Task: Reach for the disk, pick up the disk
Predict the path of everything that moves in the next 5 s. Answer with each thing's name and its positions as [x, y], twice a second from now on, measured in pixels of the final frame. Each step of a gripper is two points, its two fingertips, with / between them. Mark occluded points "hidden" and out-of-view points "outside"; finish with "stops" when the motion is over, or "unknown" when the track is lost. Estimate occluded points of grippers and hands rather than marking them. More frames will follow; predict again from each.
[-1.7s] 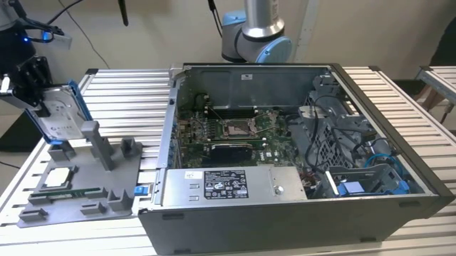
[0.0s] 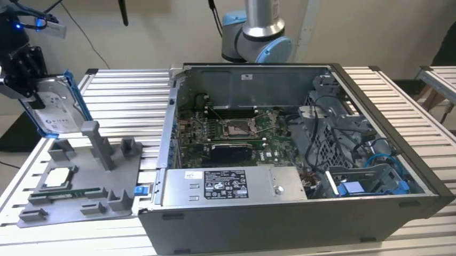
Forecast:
hard disk in blue caddy: [56, 106] [55, 103] [54, 102] [53, 101] [53, 100] [53, 99] [52, 98] [50, 94] [48, 91] [47, 88] [45, 86]
gripper: [42, 105]/[42, 105] [41, 103]/[41, 103] [40, 101]/[40, 101] [39, 101]/[39, 101] [39, 101]/[39, 101] [39, 100]/[39, 100] [37, 98]/[37, 98] [35, 94]/[35, 94] [33, 91]/[33, 91] [31, 88]/[31, 88] [29, 85]/[29, 85]

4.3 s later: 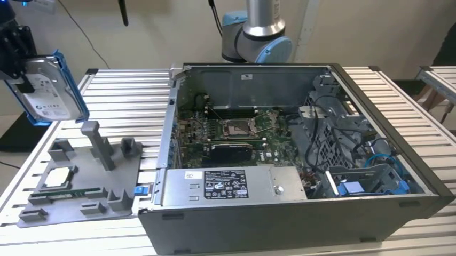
hard disk in blue caddy: [47, 89] [46, 87] [45, 85] [43, 83] [42, 81] [40, 77] [38, 73] [36, 69] [34, 64] [31, 59] [28, 53]
gripper: [32, 89]/[32, 89] [30, 87]/[30, 87] [28, 84]/[28, 84] [27, 82]/[27, 82] [25, 80]/[25, 80] [24, 77]/[24, 77] [22, 74]/[22, 74] [18, 68]/[18, 68] [14, 63]/[14, 63] [11, 58]/[11, 58] [6, 52]/[6, 52]

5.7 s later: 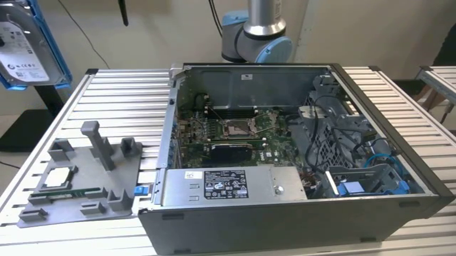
hard disk in blue caddy: [24, 46] [22, 43] [21, 40] [19, 37] [18, 34] [22, 33] [28, 33] [34, 33] [45, 33] [56, 33] [65, 33]
gripper: [0, 43]/[0, 43] outside outside outside outside outside outside [10, 29]/[10, 29] [21, 29]/[21, 29] [36, 29]/[36, 29] [46, 29]/[46, 29]

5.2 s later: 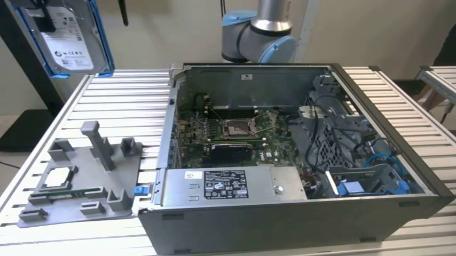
hard disk in blue caddy: [68, 33] [77, 33] [85, 33] [93, 33] [103, 33] [111, 33] [120, 33] [130, 33] [145, 33] [159, 33] [169, 33]
gripper: [50, 29]/[50, 29] [60, 29]/[60, 29] [68, 29]/[68, 29] [77, 29]/[77, 29] [87, 29]/[87, 29] [96, 29]/[96, 29] [105, 29]/[105, 29] [114, 29]/[114, 29] [125, 29]/[125, 29] [144, 29]/[144, 29] [157, 29]/[157, 29]

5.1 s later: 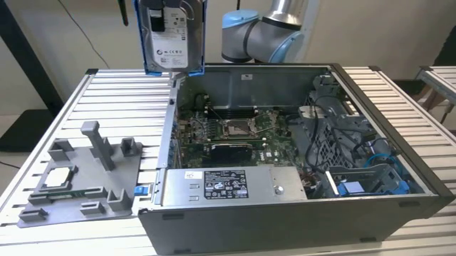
hard disk in blue caddy: [171, 33] [182, 33] [194, 33] [207, 33] [215, 33] [223, 33] [230, 33] [237, 33] [240, 33] [244, 32] [247, 32]
gripper: [159, 29]/[159, 29] [169, 29]/[169, 29] [181, 30]/[181, 30] [195, 30]/[195, 30] [207, 30]/[207, 30] [215, 30]/[215, 30] [220, 30]/[220, 30] [223, 30]/[223, 30] [225, 30]/[225, 30] [226, 30]/[226, 30] [231, 30]/[231, 30]

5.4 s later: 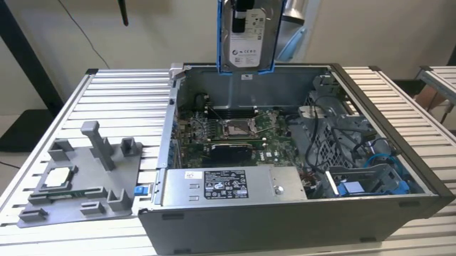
hard disk in blue caddy: [249, 32] [255, 32] [261, 32] [266, 32] [272, 32] [274, 32] [275, 32] [276, 32] [277, 32] stops
gripper: [235, 29]/[235, 29] [239, 29]/[239, 29] [246, 29]/[246, 29] [253, 29]/[253, 29] [258, 29]/[258, 29] [260, 29]/[260, 29] [260, 29]/[260, 29] [261, 30]/[261, 30] [261, 30]/[261, 30] stops

